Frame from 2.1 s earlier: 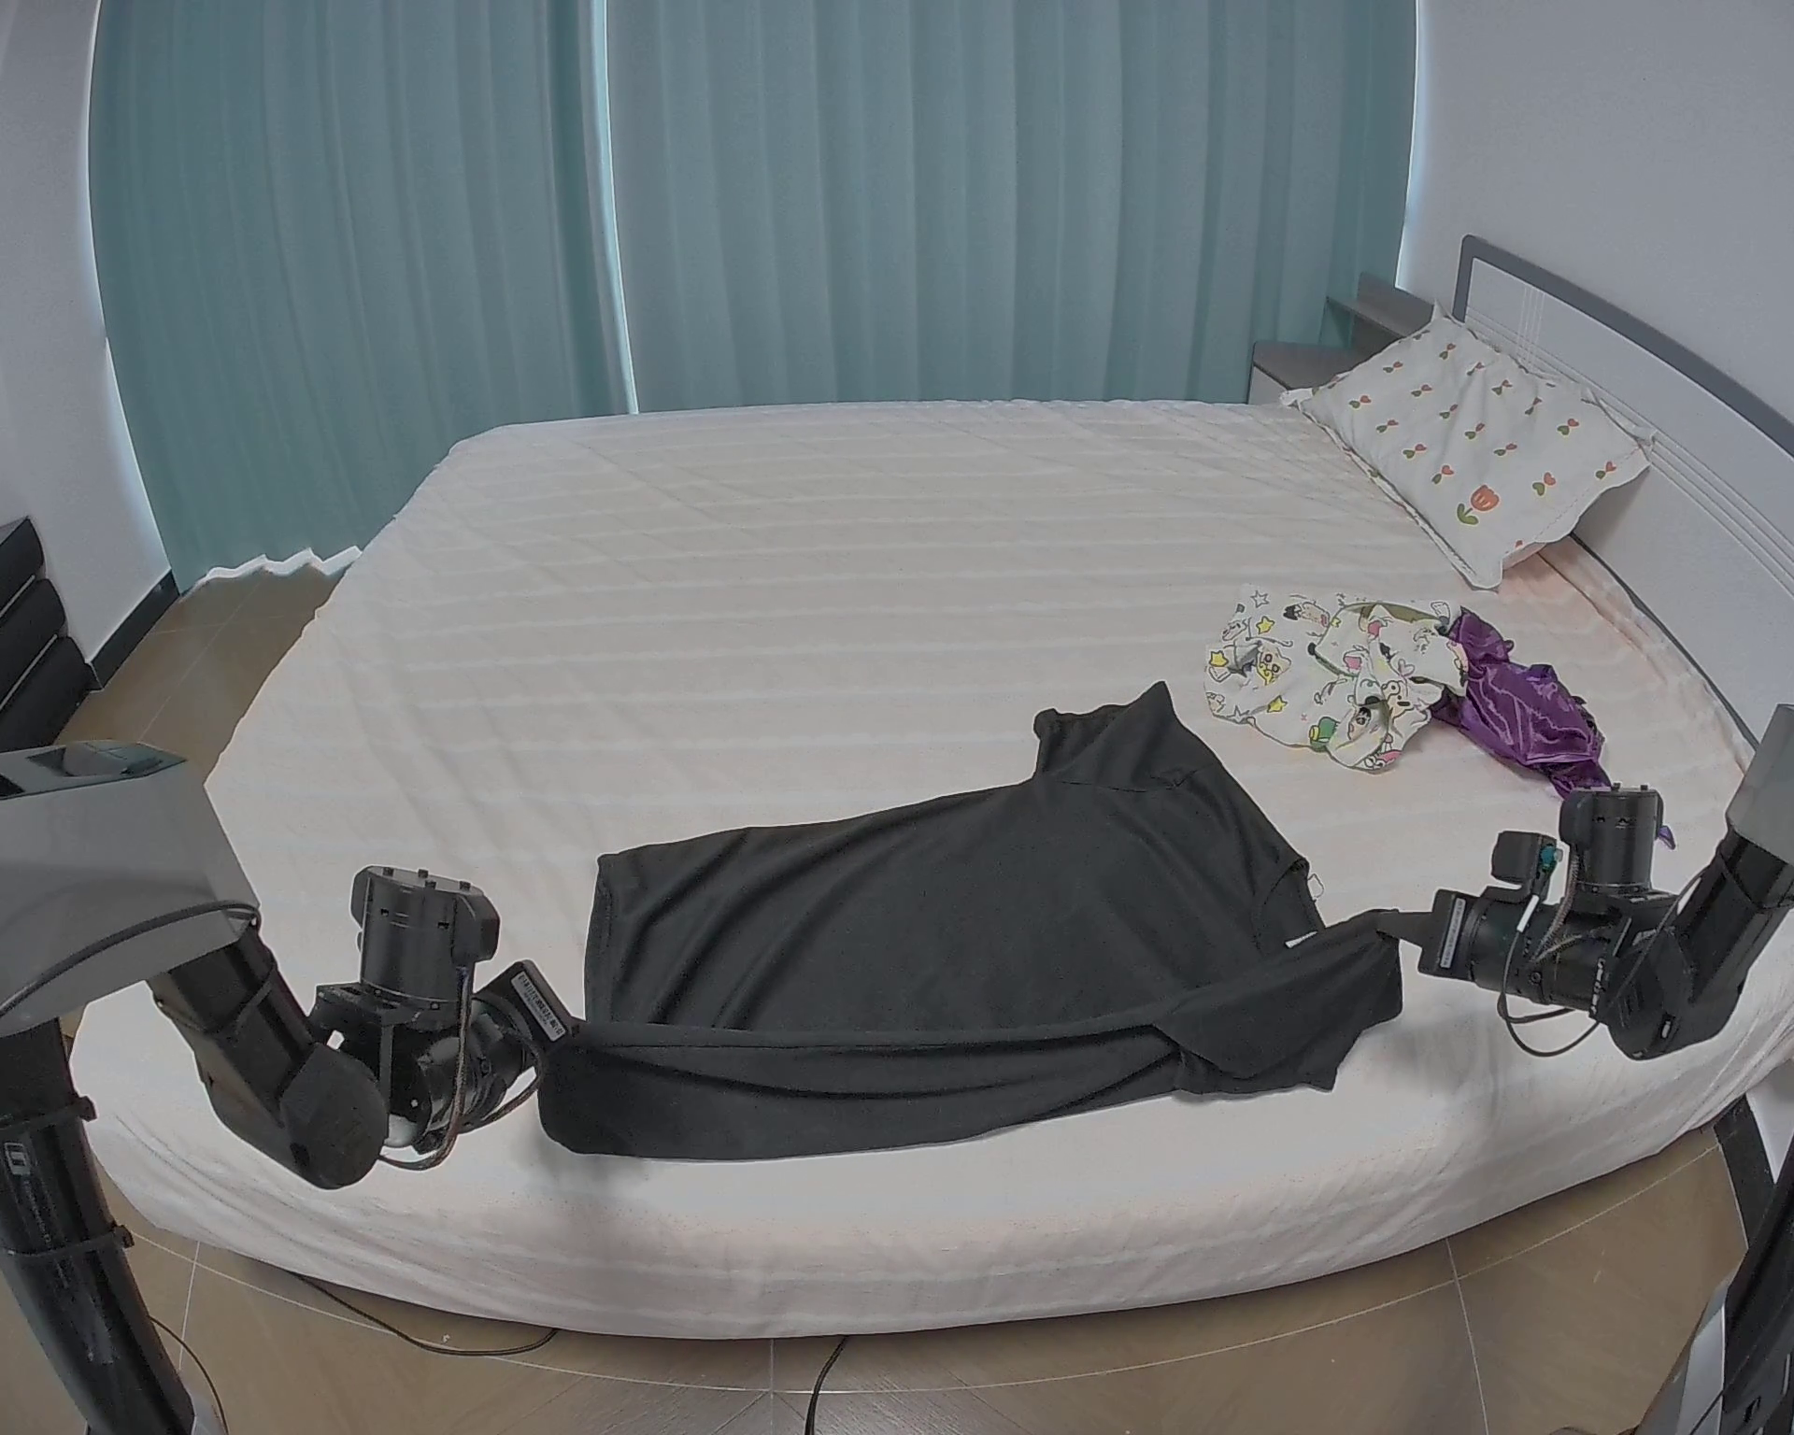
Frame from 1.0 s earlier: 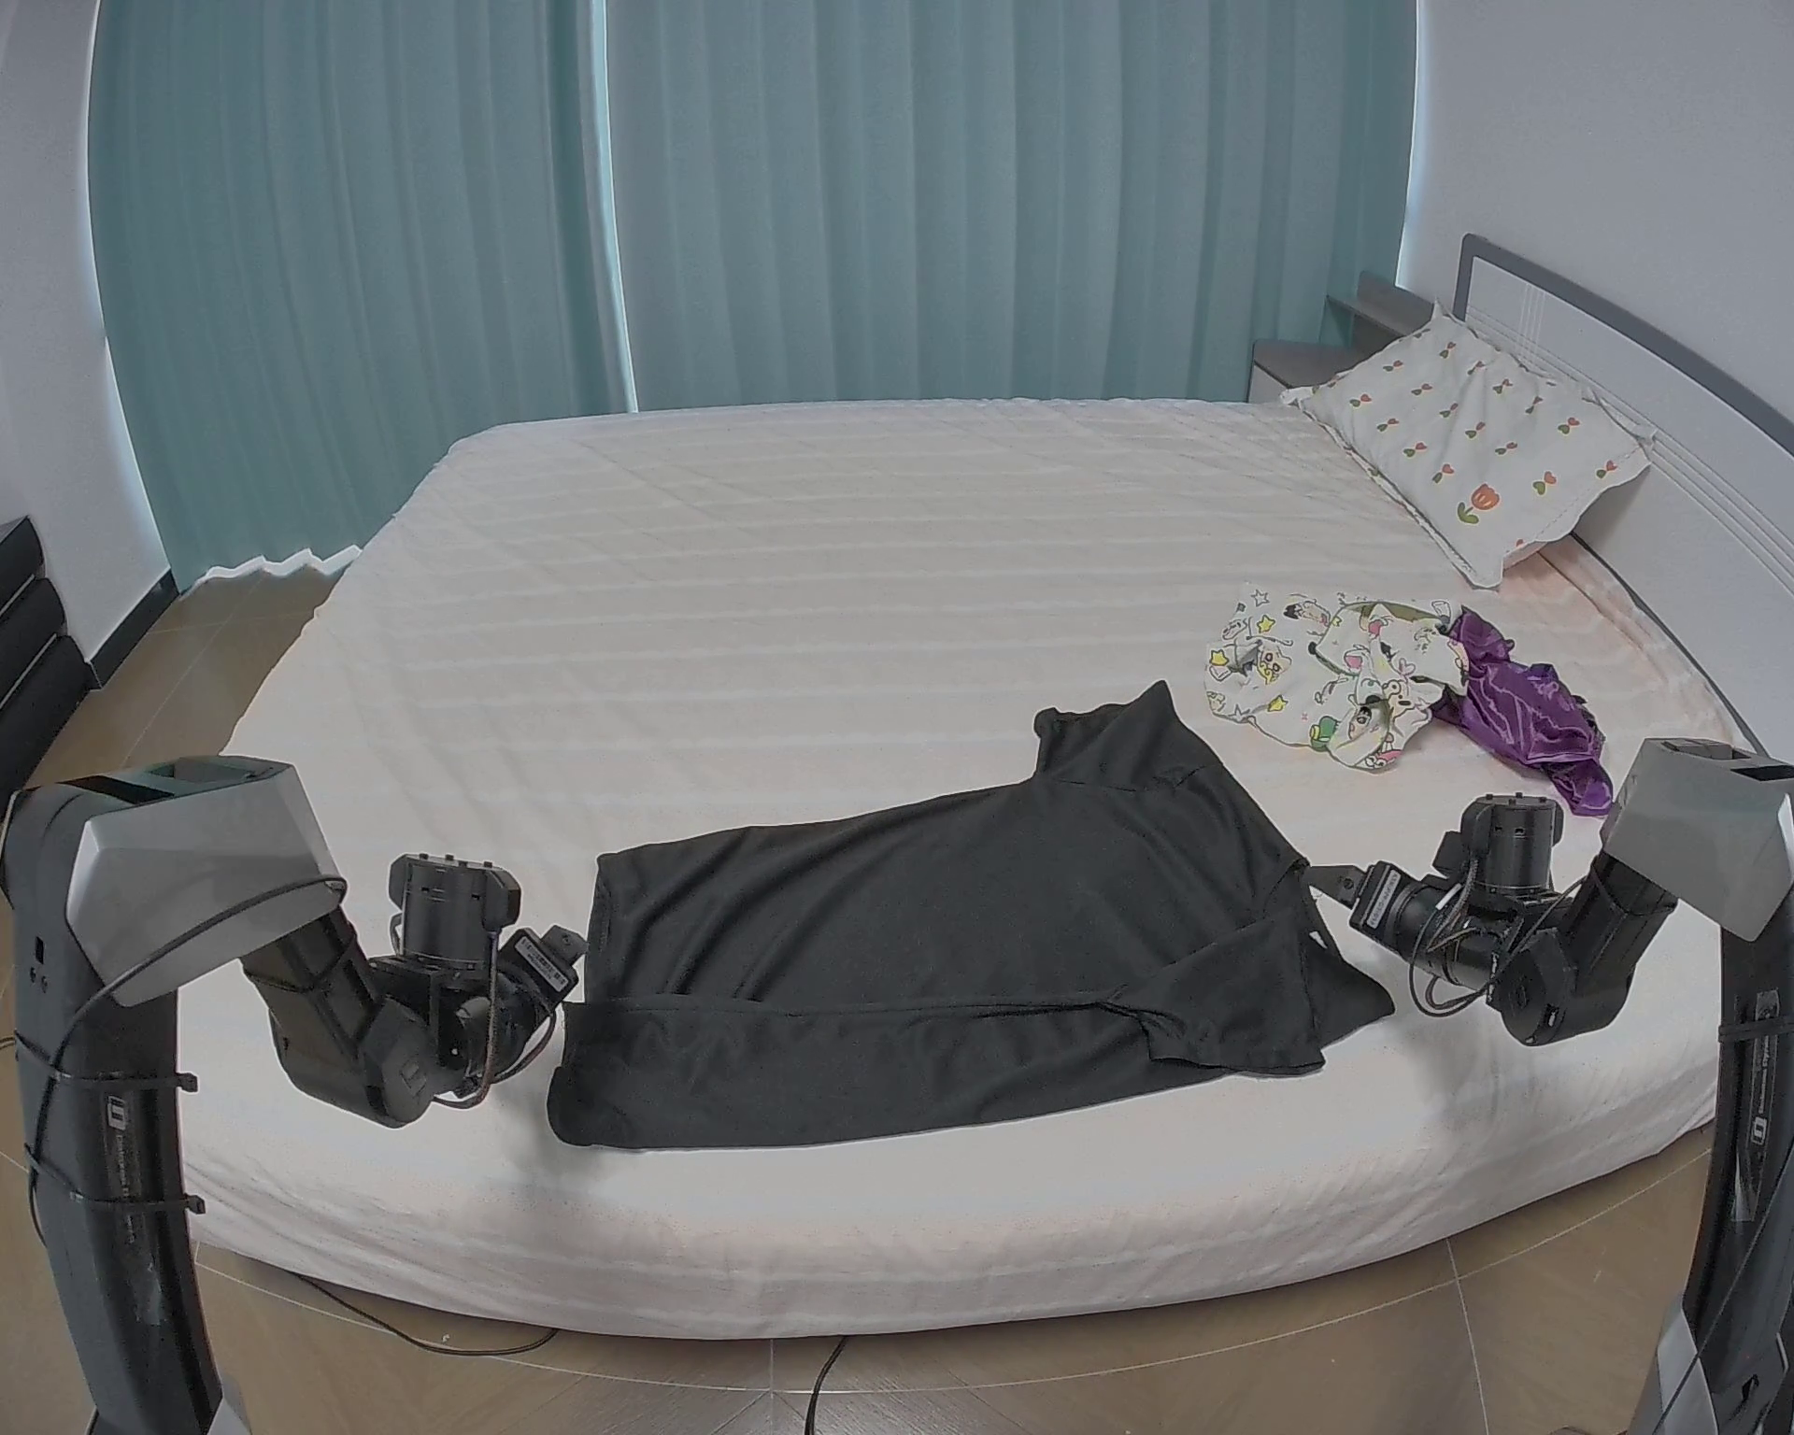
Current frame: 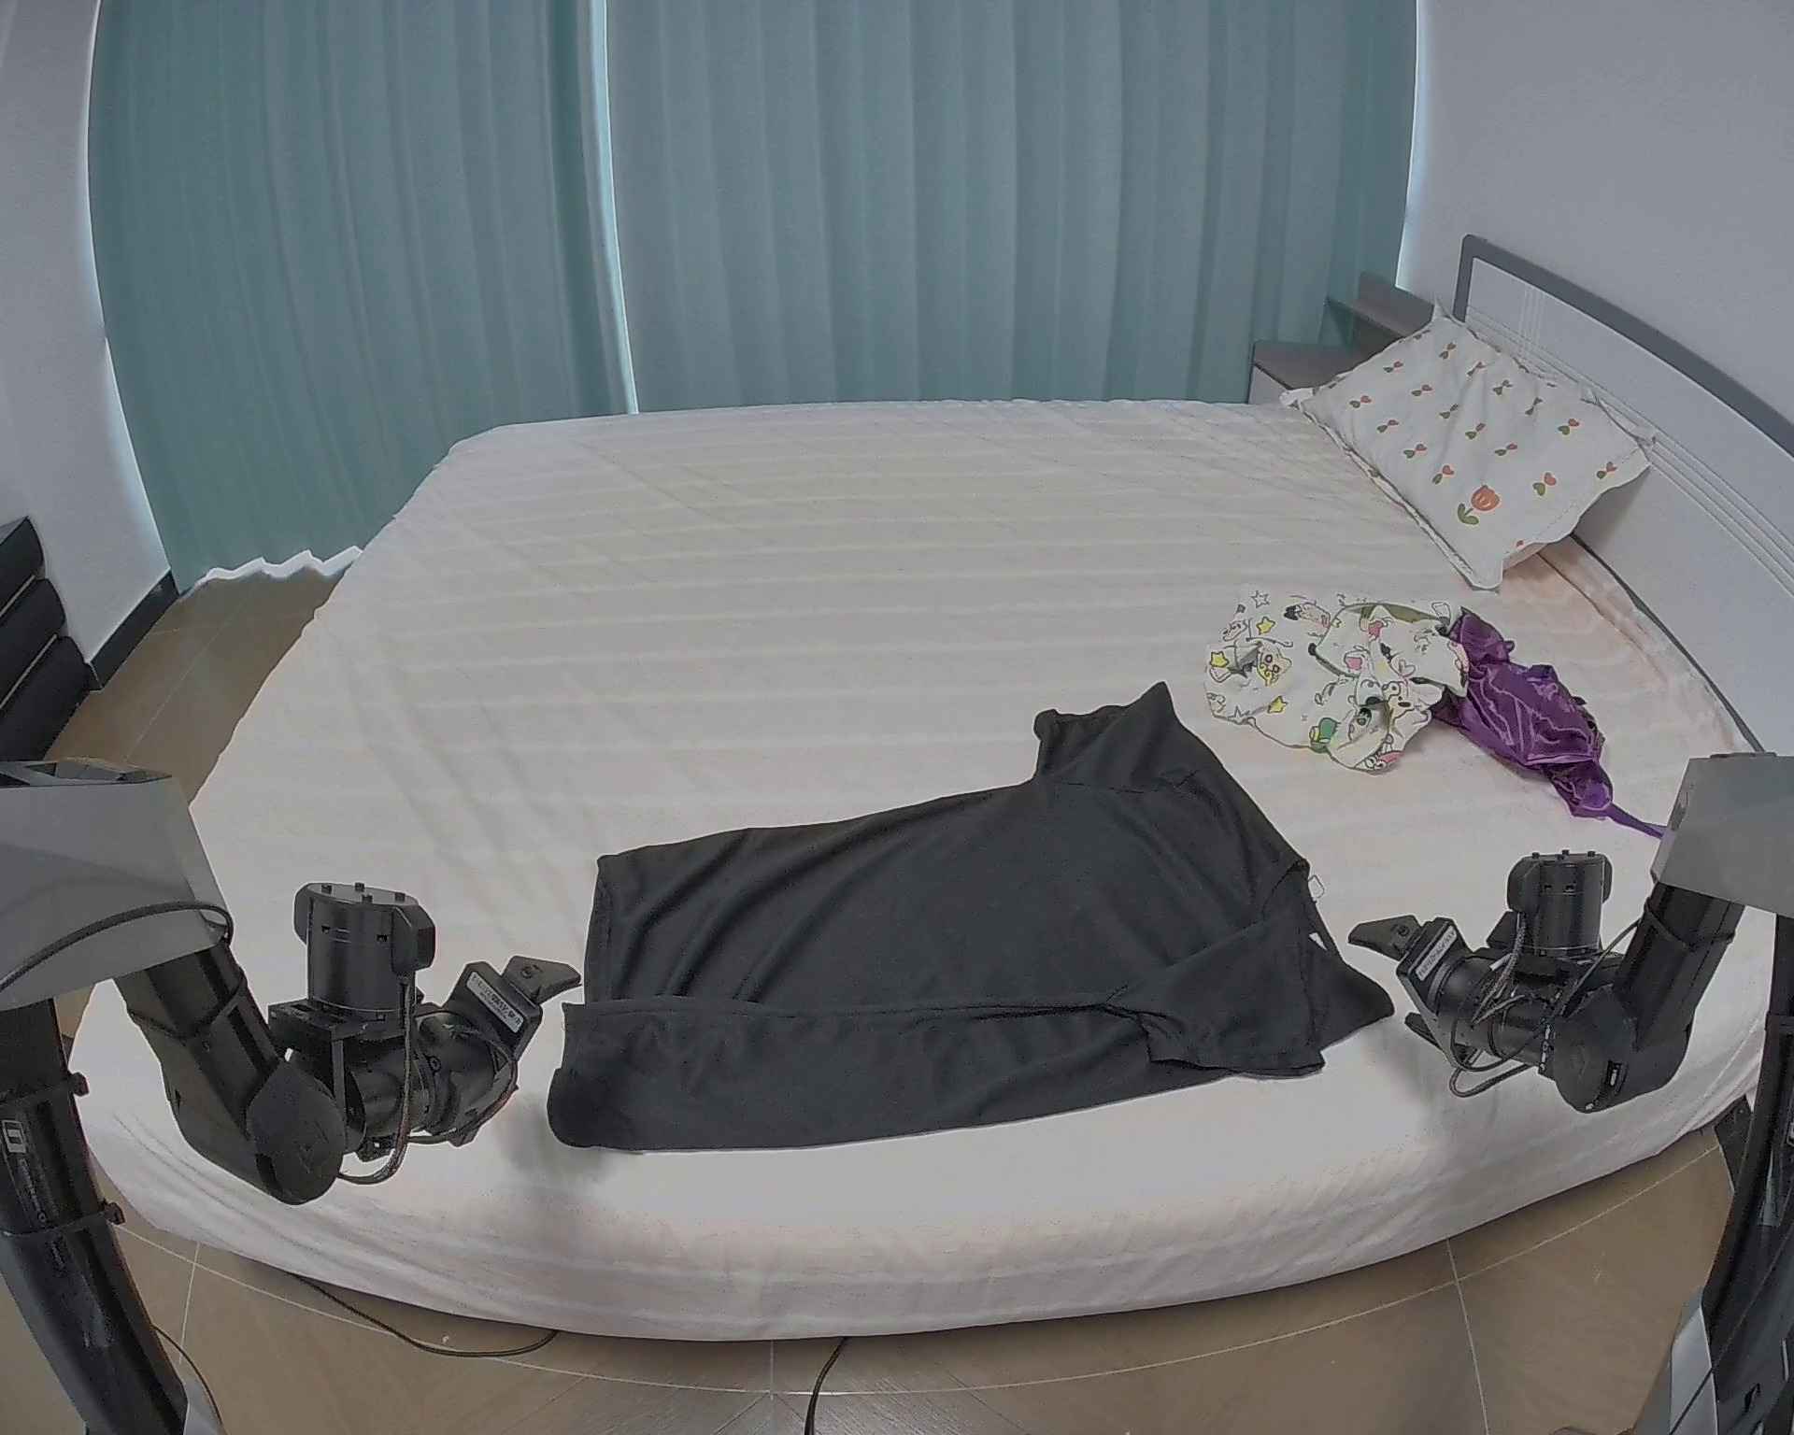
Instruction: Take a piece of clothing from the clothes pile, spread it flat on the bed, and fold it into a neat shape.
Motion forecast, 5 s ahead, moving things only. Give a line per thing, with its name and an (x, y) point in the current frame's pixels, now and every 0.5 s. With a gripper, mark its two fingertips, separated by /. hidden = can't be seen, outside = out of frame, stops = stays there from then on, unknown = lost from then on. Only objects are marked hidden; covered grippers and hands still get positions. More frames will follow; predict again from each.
black T-shirt: (992, 953) (990, 1017) (990, 1048) (990, 1051) (990, 1051) (993, 1048) (997, 1046) (999, 1056) (1000, 1069) (1001, 1082) (1001, 1115)
robot's left gripper: (511, 1081)/(573, 978) (515, 1087)/(577, 984) (531, 1104)/(594, 1001) (535, 1115)/(598, 1014) (535, 1118)/(598, 1017) (536, 1120)/(600, 1020) (536, 1124)/(602, 1025) (539, 1125)/(605, 1027) (539, 1120)/(603, 1021) (537, 1121)/(601, 1021) (536, 1103)/(601, 1004)
robot's right gripper: (1358, 933)/(1410, 1015) (1331, 934)/(1385, 1009) (1285, 958)/(1344, 1018) (1252, 990)/(1319, 1038) (1295, 1025)/(1316, 1038) (1339, 1013)/(1343, 1016) (1361, 1011)/(1365, 1013) (1335, 979)/(1401, 1030) (1353, 940)/(1415, 1000) stops

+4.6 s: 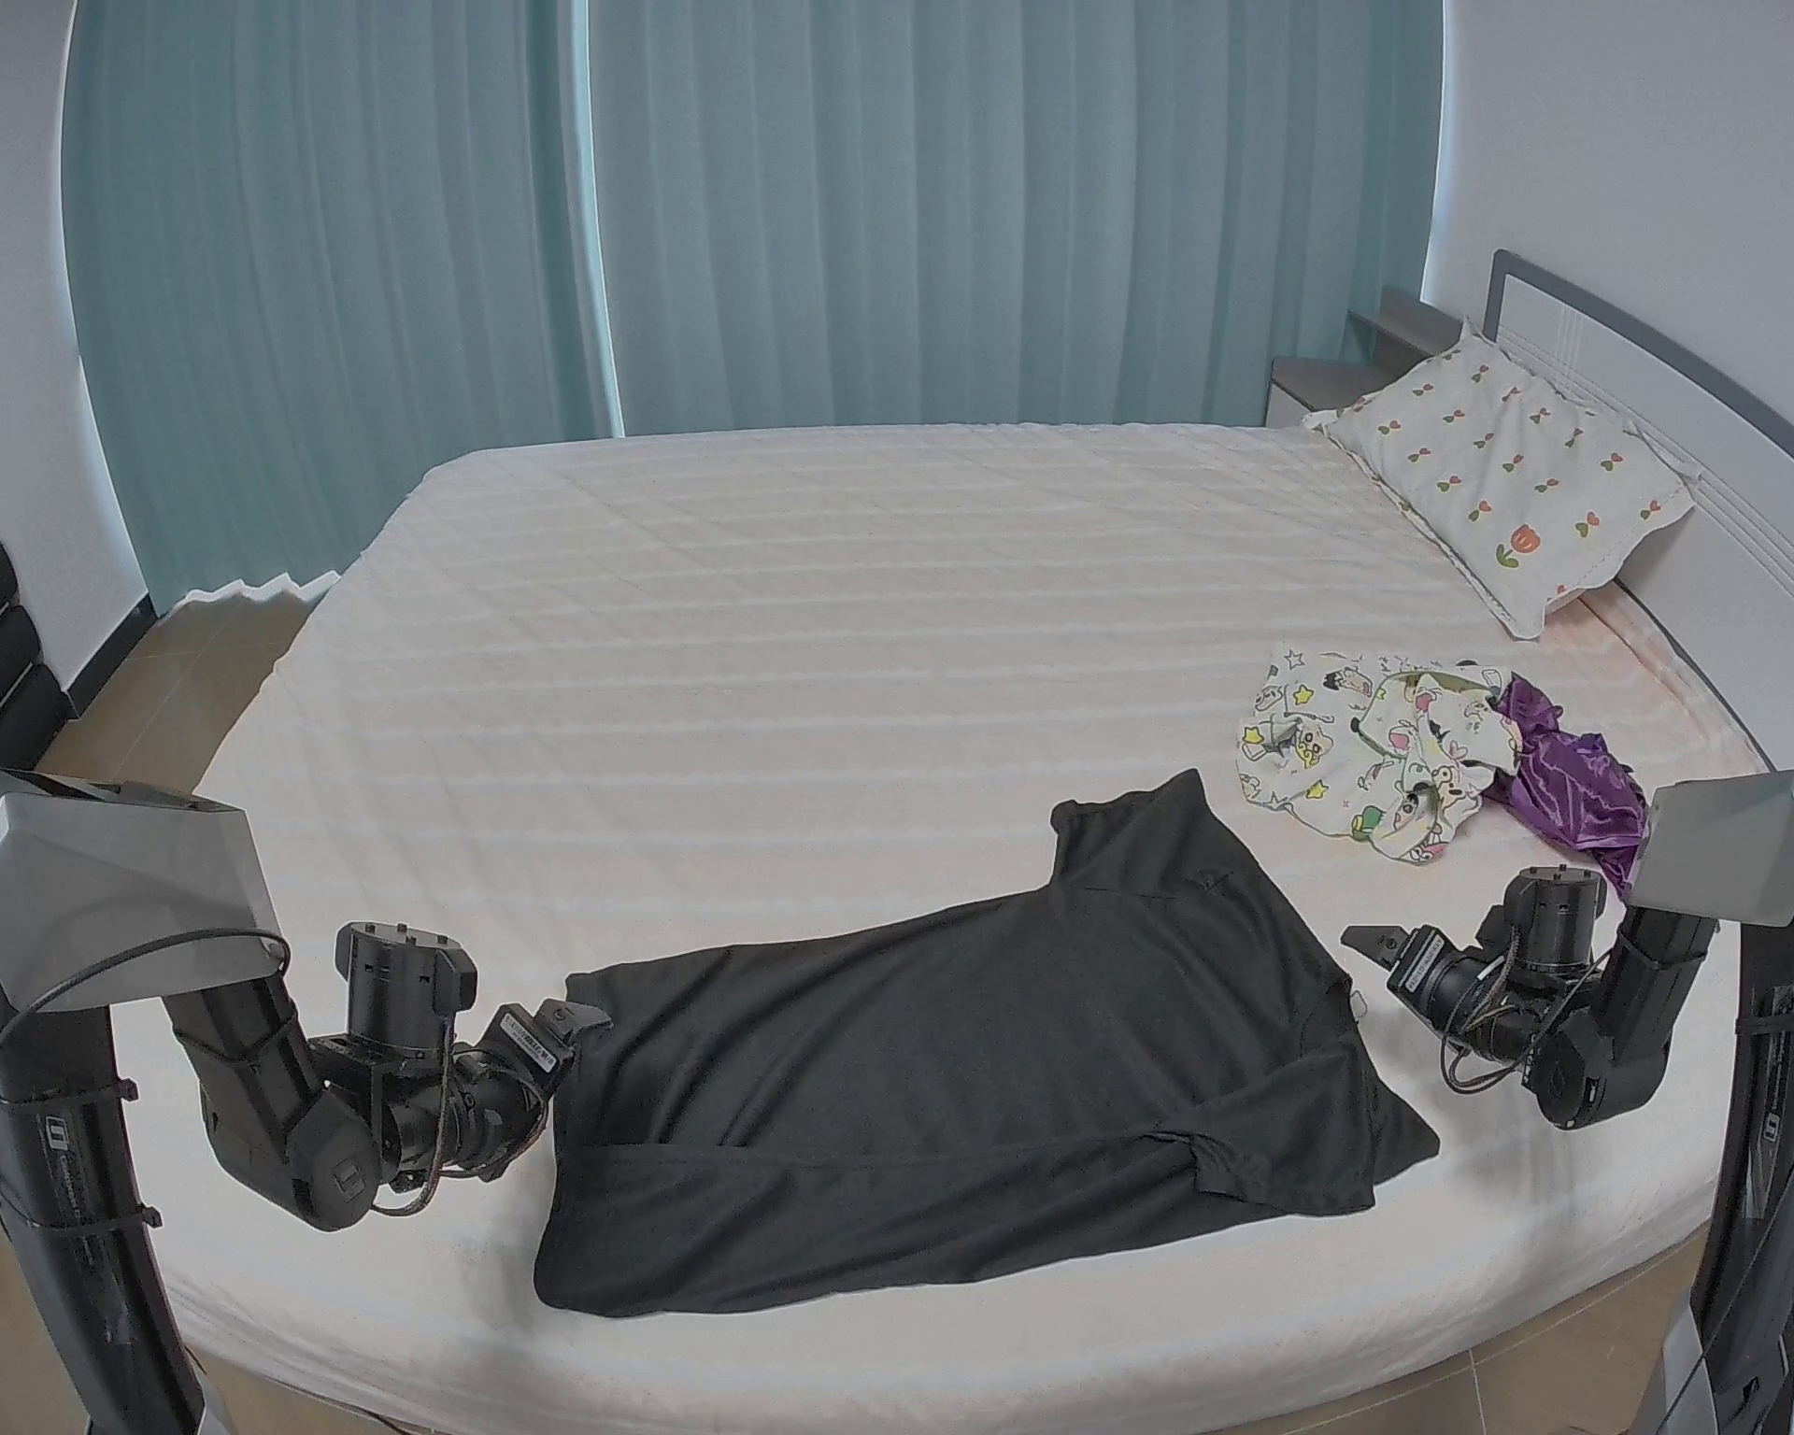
black T-shirt: (1001, 1085) (1001, 1122) stops
robot's left gripper: (537, 1121)/(602, 1022) (530, 1080)/(595, 983) (524, 1011)/(615, 947) (535, 1051)/(627, 995) (573, 1016)/(578, 1013) (557, 968)/(562, 964) (517, 995)/(600, 930) (545, 1006)/(627, 948) (566, 998)/(609, 968) (567, 977)/(571, 973) (562, 974)/(566, 970)
robot's right gripper: (1350, 933)/(1411, 994) (1343, 939)/(1406, 998) (1338, 944)/(1401, 1003) (1326, 956)/(1390, 1013) (1325, 957)/(1389, 1014) (1324, 954)/(1388, 1012) (1325, 954)/(1389, 1012) (1323, 954)/(1387, 1012) (1323, 938)/(1388, 995) (1263, 892)/(1341, 932) (1219, 865)/(1300, 882)

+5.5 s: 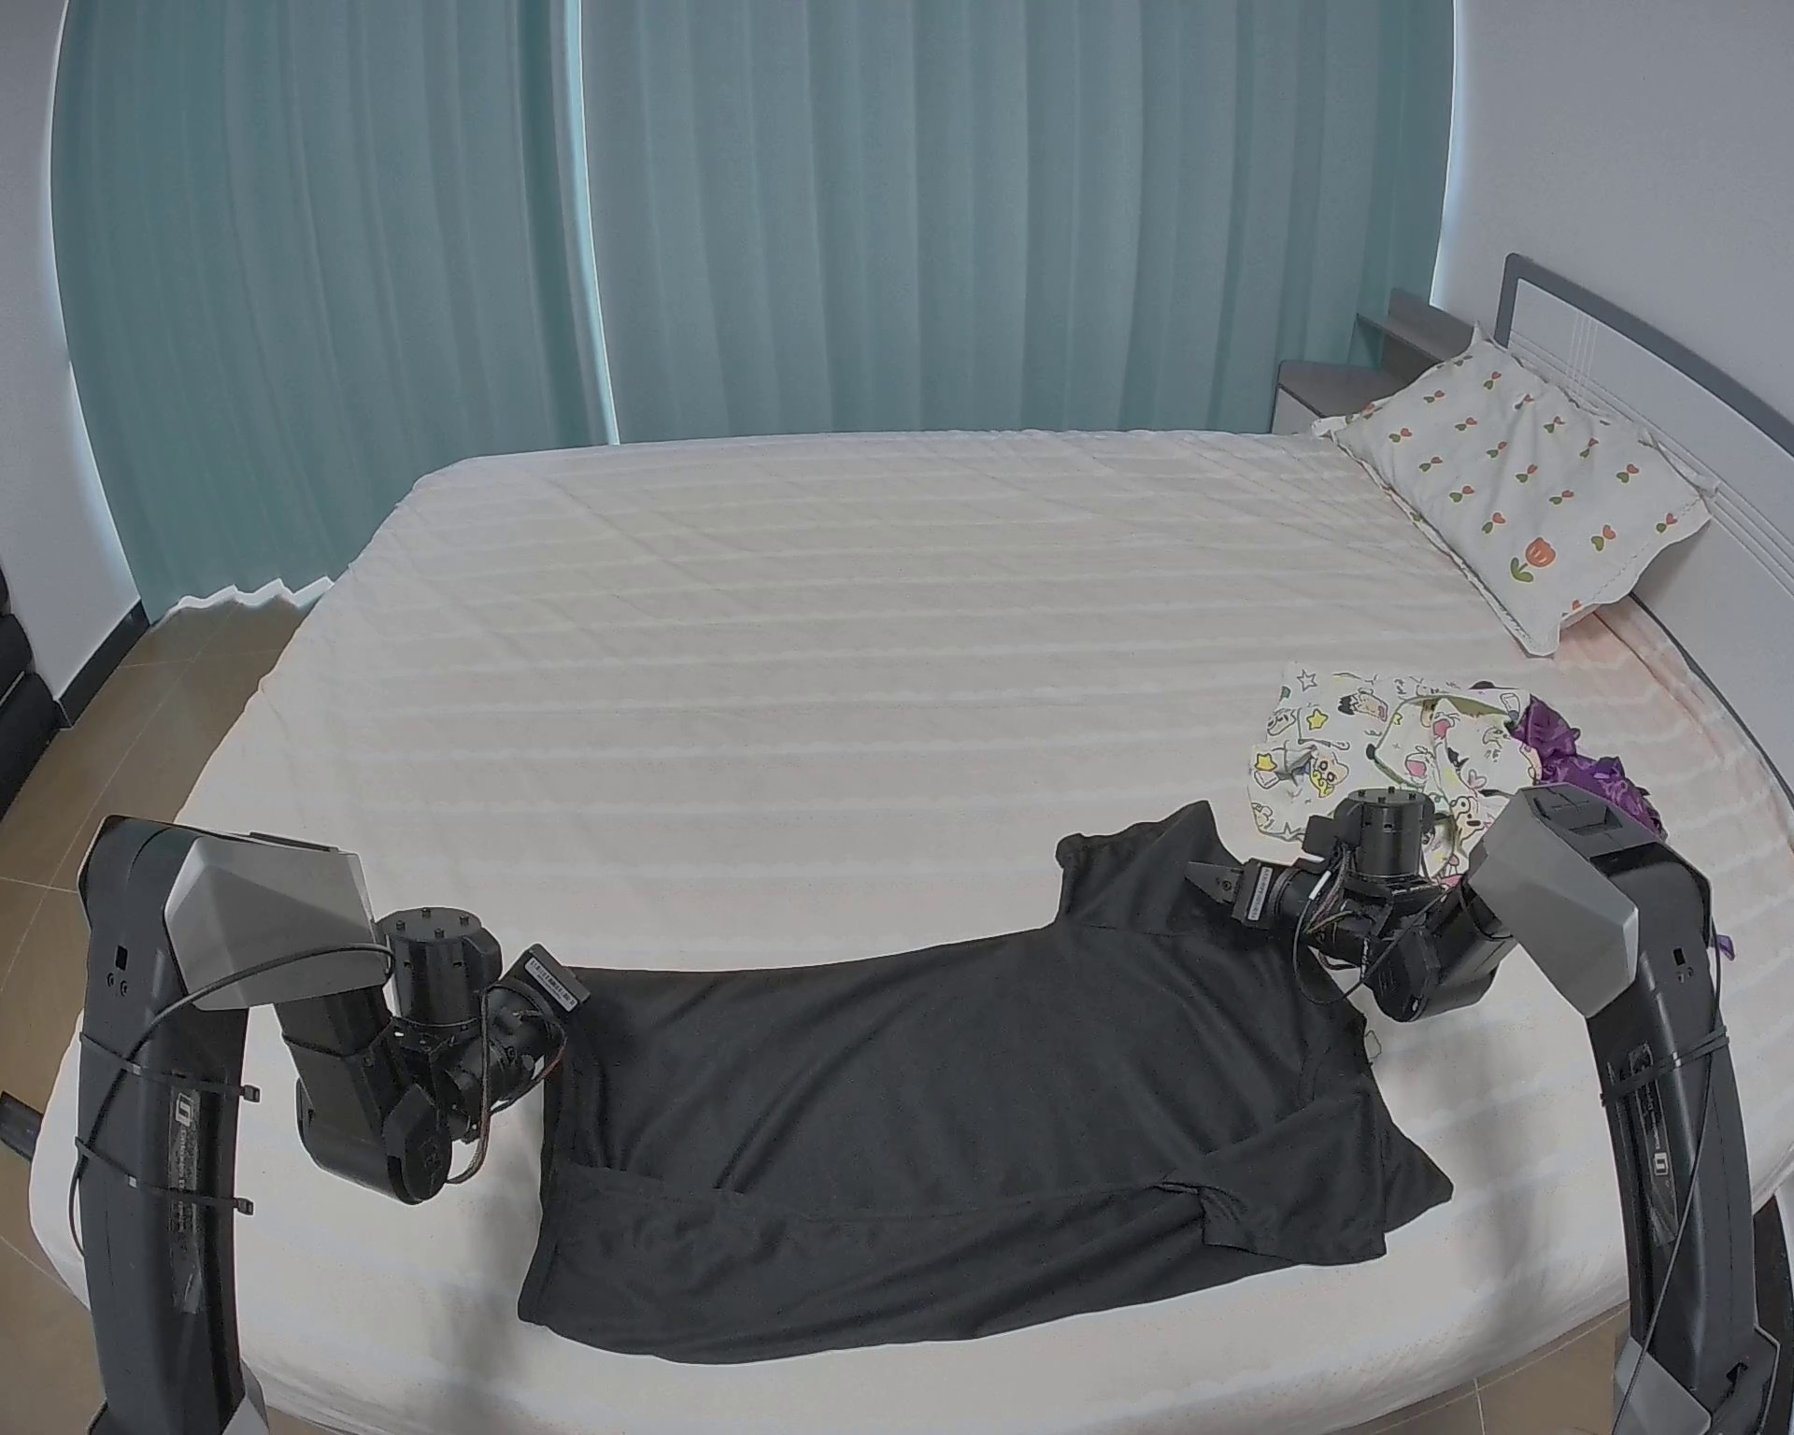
black T-shirt: (990, 1121) (990, 1116) (988, 1111) (983, 1108) (979, 1115) (976, 1150) (982, 1175) (984, 1184) (984, 1158) (984, 1124) (984, 1057)
robot's left gripper: (563, 979)/(567, 974) (564, 979)/(568, 975) (547, 943)/(551, 939) (536, 942)/(540, 938) (526, 950)/(530, 947) (510, 995)/(515, 992) (507, 1137)/(513, 1136) (489, 1233)/(576, 1208) (475, 1174)/(553, 1108) (493, 1175)/(560, 1095) (501, 1196)/(580, 1123)
robot's right gripper: (1194, 866)/(1270, 880) (1253, 865)/(1257, 866) (1281, 832)/(1285, 834) (1293, 822)/(1297, 824) (1317, 846)/(1321, 848) (1356, 914)/(1360, 916) (1381, 1040)/(1385, 1041) (1352, 1061)/(1426, 1083) (1365, 983)/(1426, 1046) (1373, 992)/(1430, 1060) (1372, 999)/(1429, 1066)

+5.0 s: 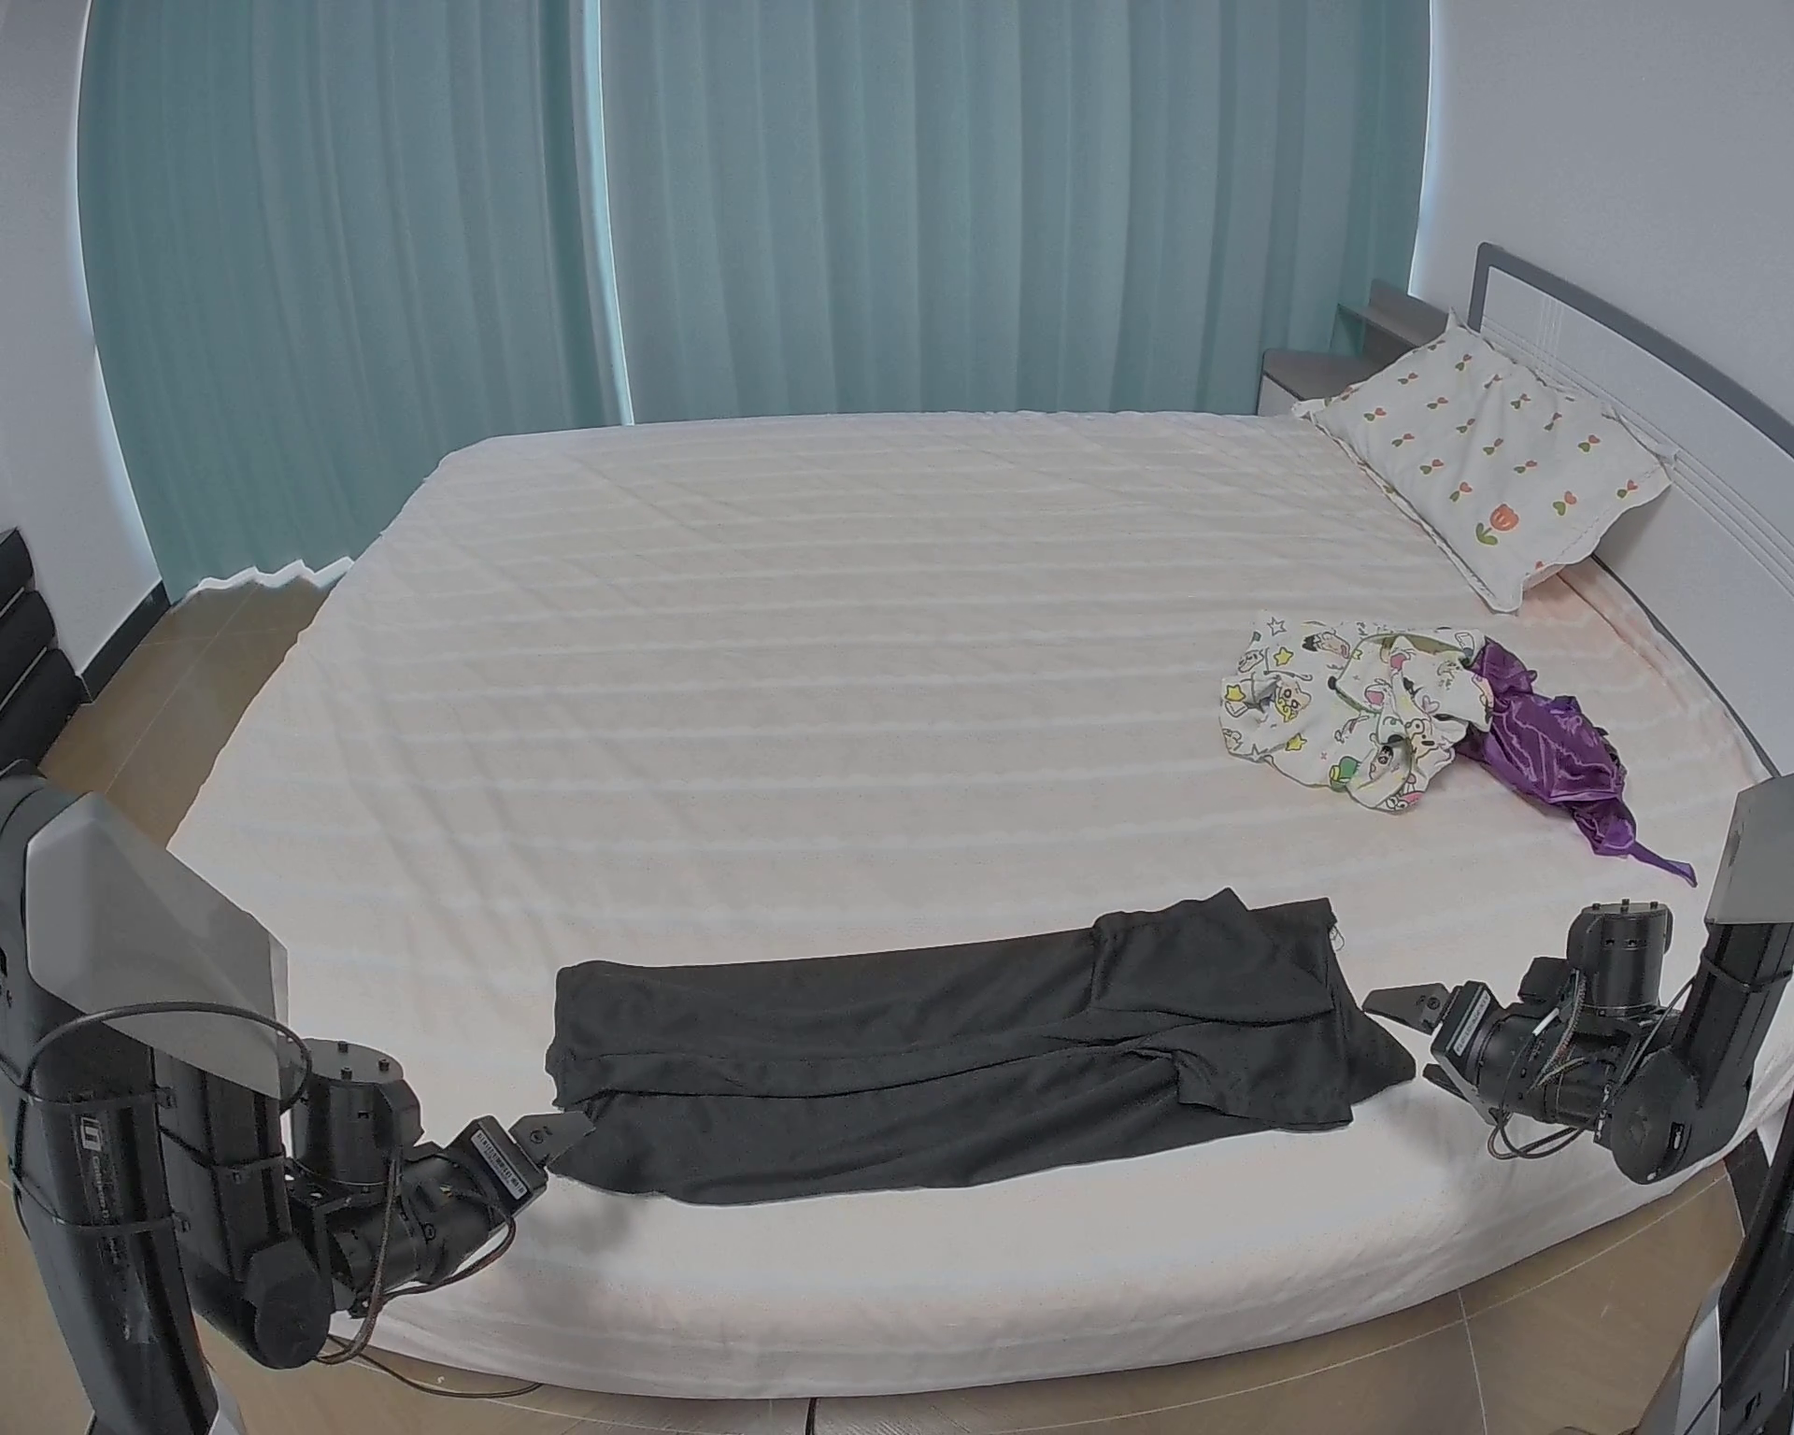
robot's left gripper: (501, 1196)/(580, 1123) (524, 1164)/(609, 1094) (558, 1154)/(577, 1143) (534, 1193)/(540, 1190) (473, 1207)/(566, 1145) (471, 1085)/(548, 1006) (537, 1072)/(623, 1010) (561, 1044)/(577, 1033) (554, 976)/(559, 971) (550, 946)/(553, 940) (548, 948)/(552, 942)
robot's right gripper: (1372, 999)/(1429, 1066) (1367, 1005)/(1424, 1072) (1366, 1013)/(1425, 1080) (1360, 1040)/(1423, 1100) (1358, 1046)/(1421, 1106) (1357, 1046)/(1420, 1106) (1336, 1069)/(1405, 1122) (1325, 1075)/(1396, 1125) (1345, 984)/(1401, 1049) (1289, 966)/(1353, 1033) (1236, 936)/(1306, 1003)

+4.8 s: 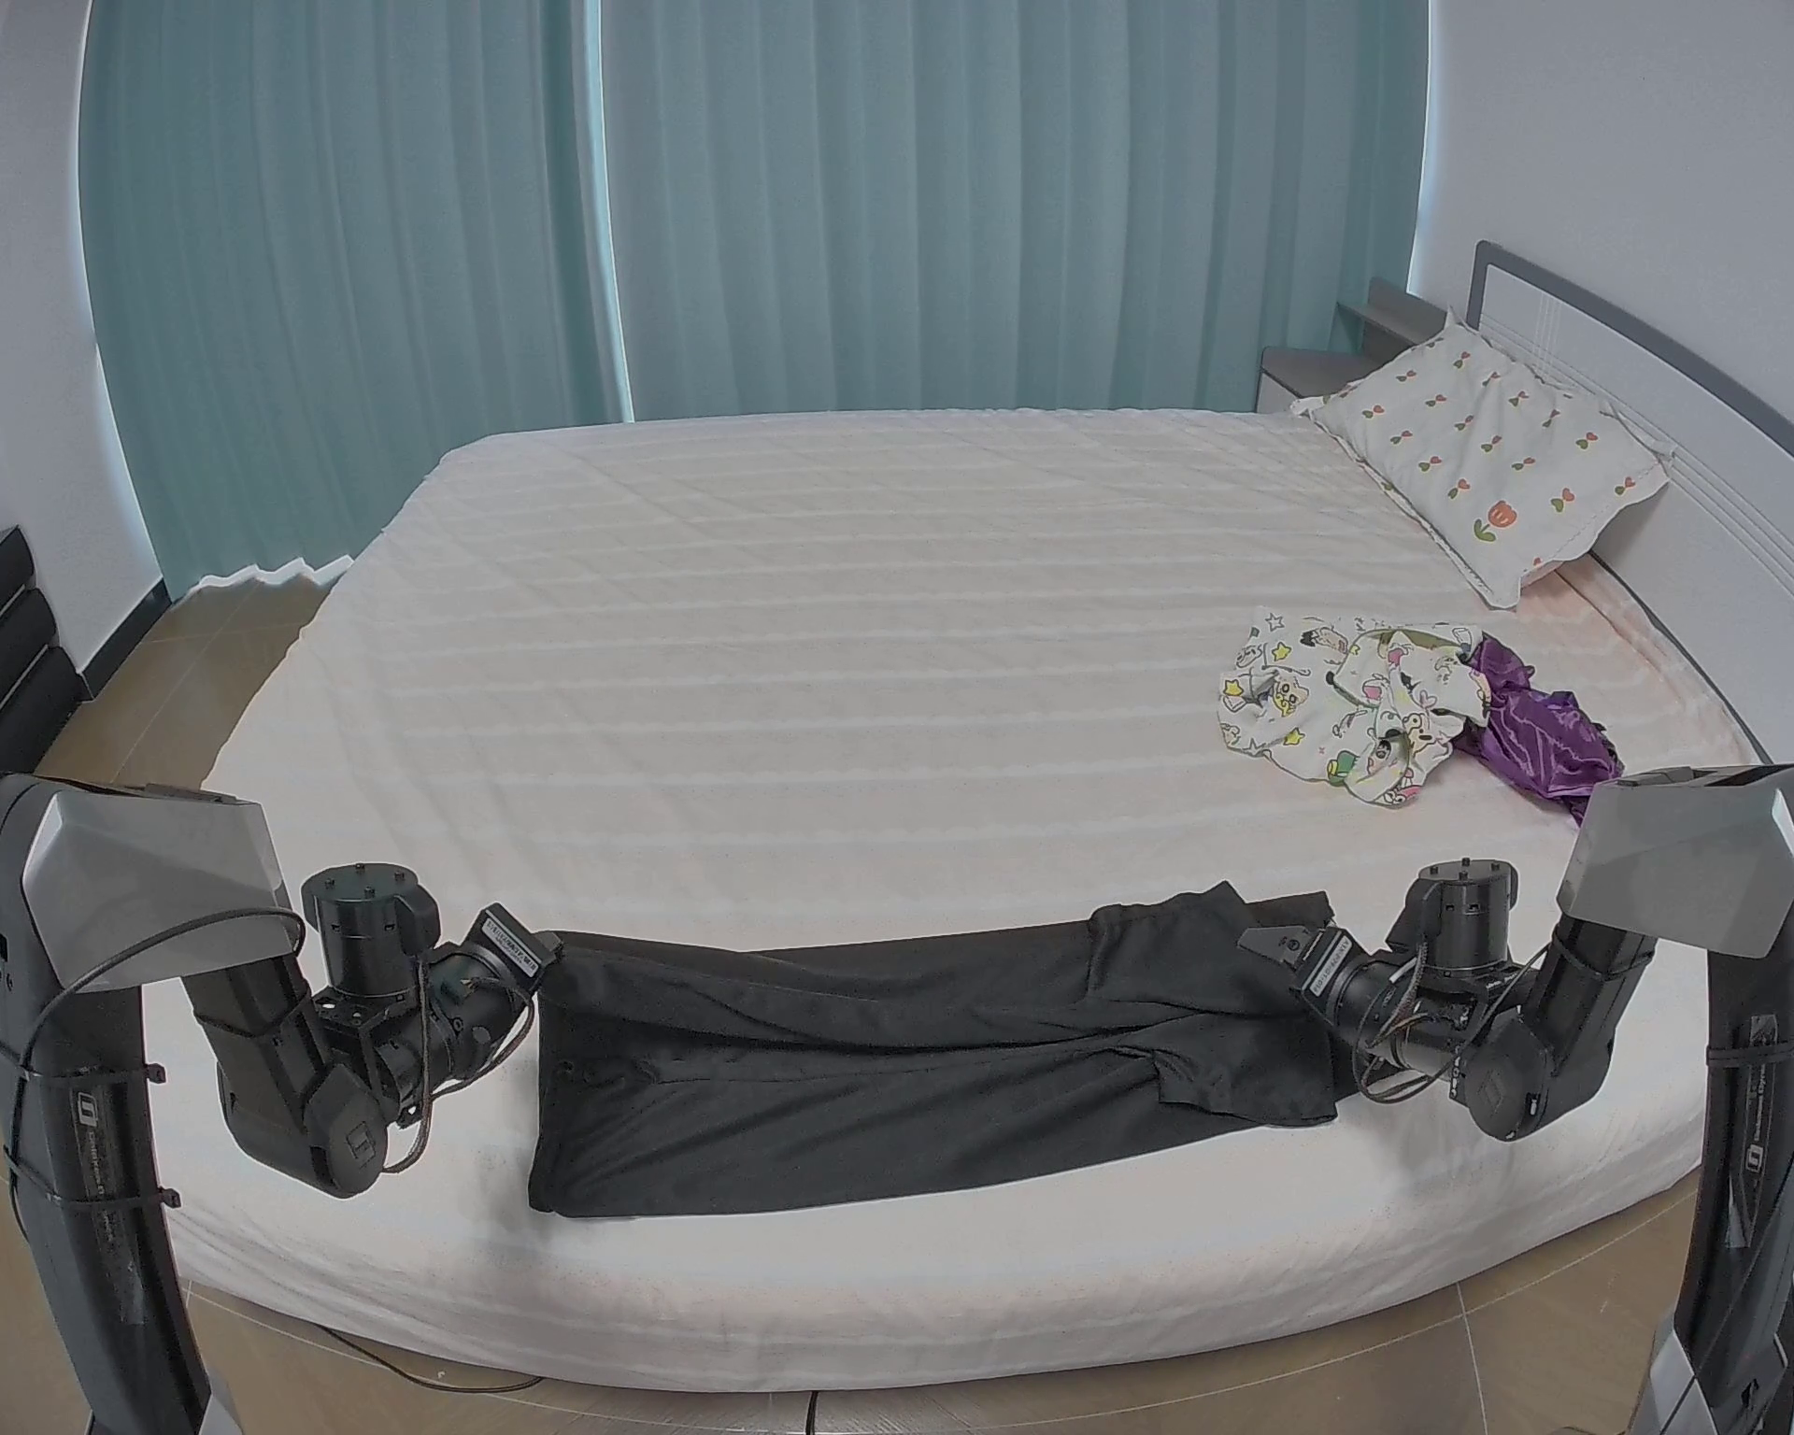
robot's left gripper: (548, 946)/(552, 940) (545, 938)/(549, 933) (540, 923)/(544, 917) (541, 927)/(545, 922) (541, 927)/(544, 921) (521, 903)/(524, 898) (525, 987)/(530, 982) (544, 1055)/(550, 1050) (499, 1088)/(580, 1030) (495, 1065)/(565, 997) (510, 1138)/(591, 1092)
robot's right gripper: (1249, 937)/(1317, 1005) (1235, 934)/(1303, 1005) (1238, 950)/(1309, 1022) (1257, 969)/(1284, 997) (1277, 919)/(1281, 923) (1284, 775)/(1287, 780) (1301, 887)/(1304, 891) (1298, 945)/(1302, 948) (1276, 908)/(1352, 971) (1308, 906)/(1374, 986) (1343, 933)/(1402, 1017)

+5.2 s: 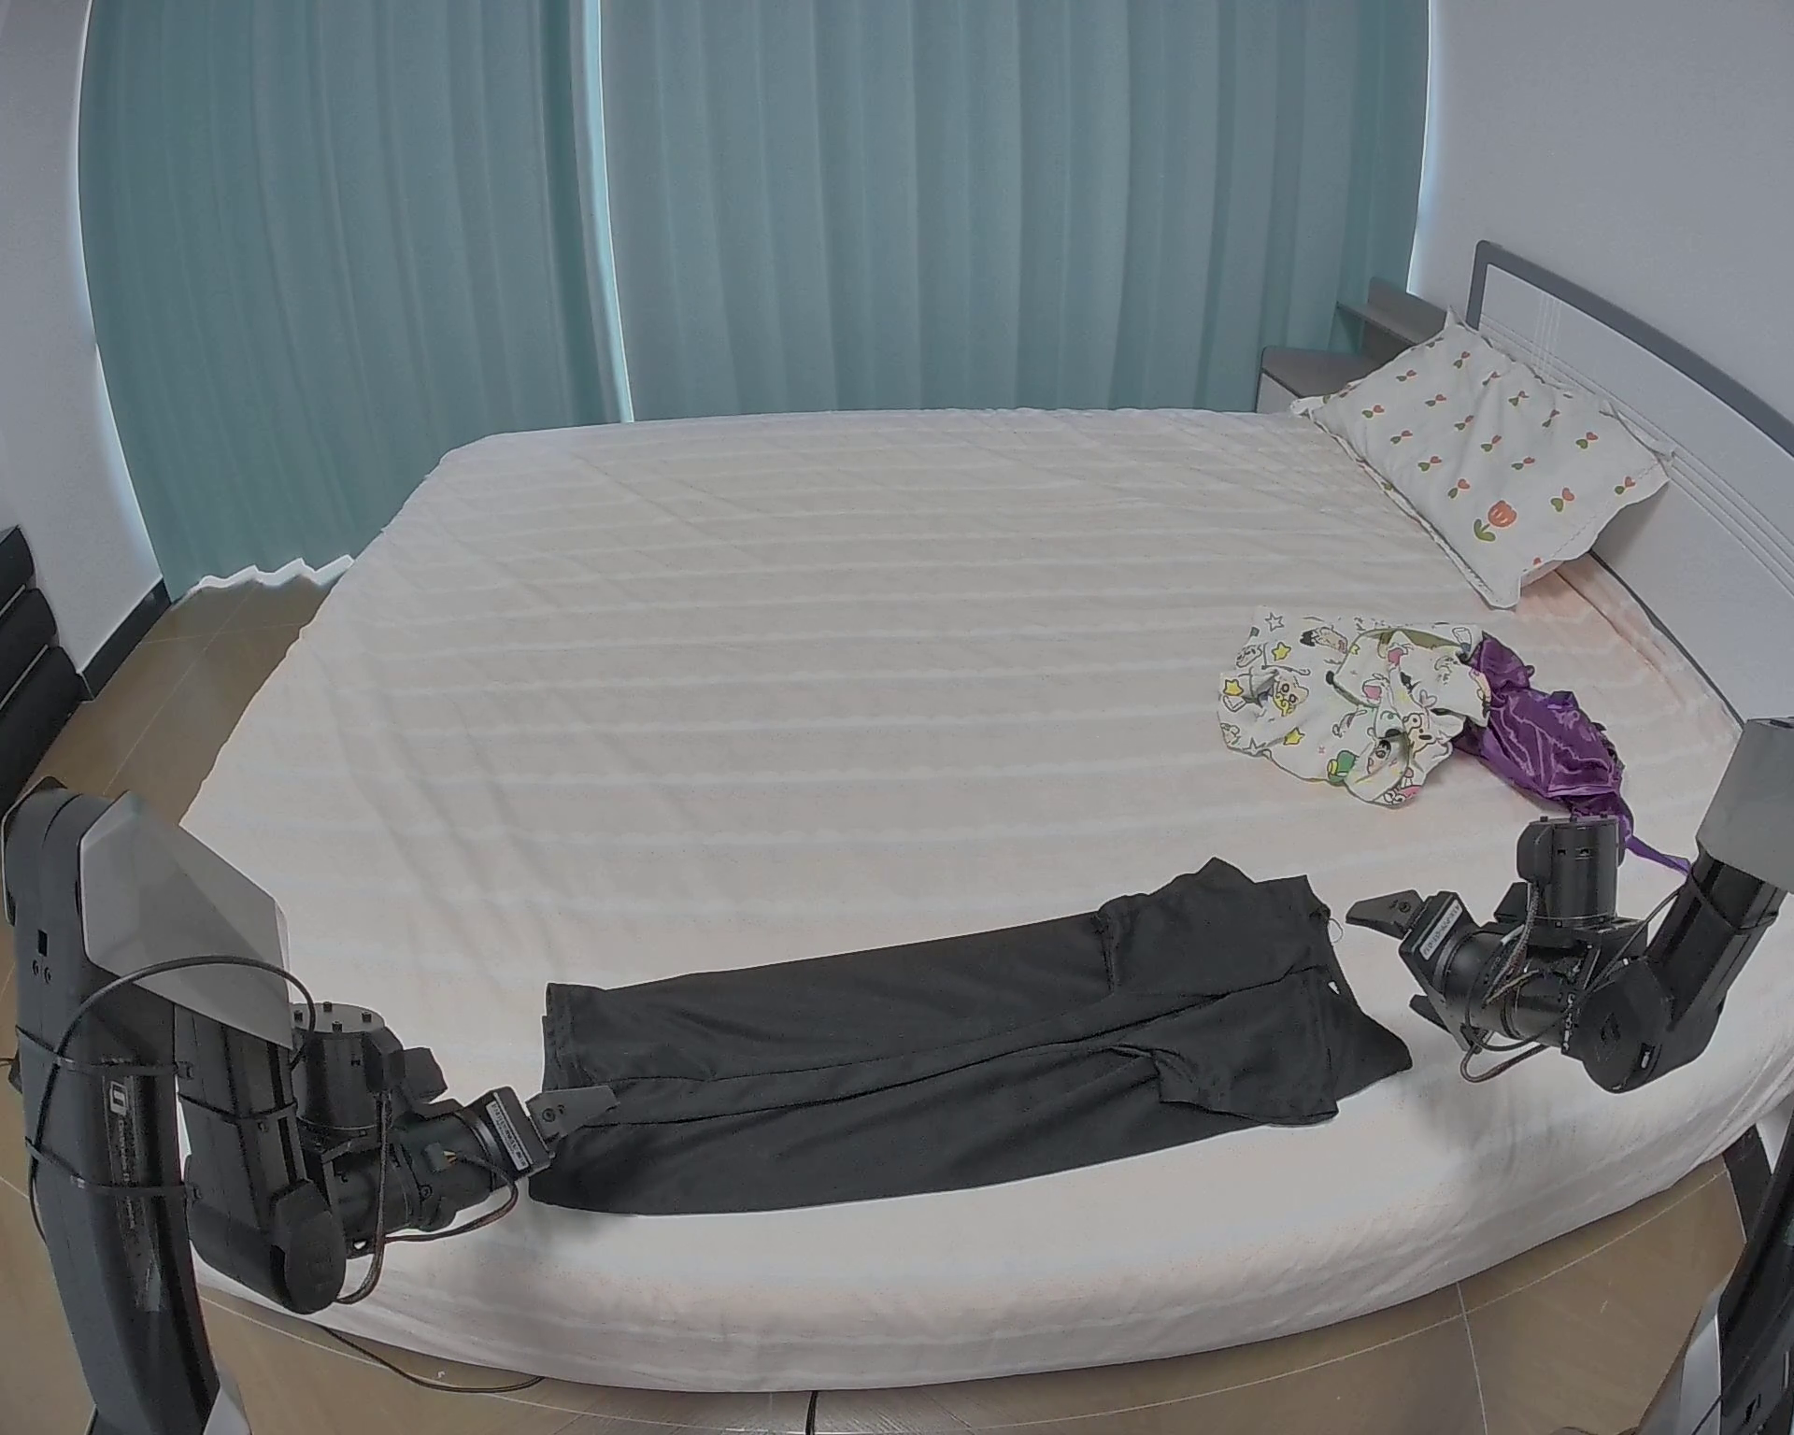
robot's left gripper: (524, 1141)/(605, 1095) (511, 1163)/(589, 1102) (517, 1200)/(610, 1145) (543, 1194)/(587, 1171) (546, 1229)/(552, 1226) (503, 1246)/(594, 1206) (504, 1216)/(585, 1155) (504, 1205)/(582, 1142) stops
robot's right gripper: (1353, 914)/(1413, 999) (1350, 952)/(1410, 1038) (1330, 997)/(1389, 1076) (1329, 1013)/(1389, 1091) (1329, 1048)/(1394, 1120) (1312, 1055)/(1376, 1126) (1293, 1019)/(1354, 1084) (1278, 1008)/(1343, 1059) (1262, 1023)/(1331, 1070) (1270, 1036)/(1336, 1078) (1321, 1065)/(1325, 1067)

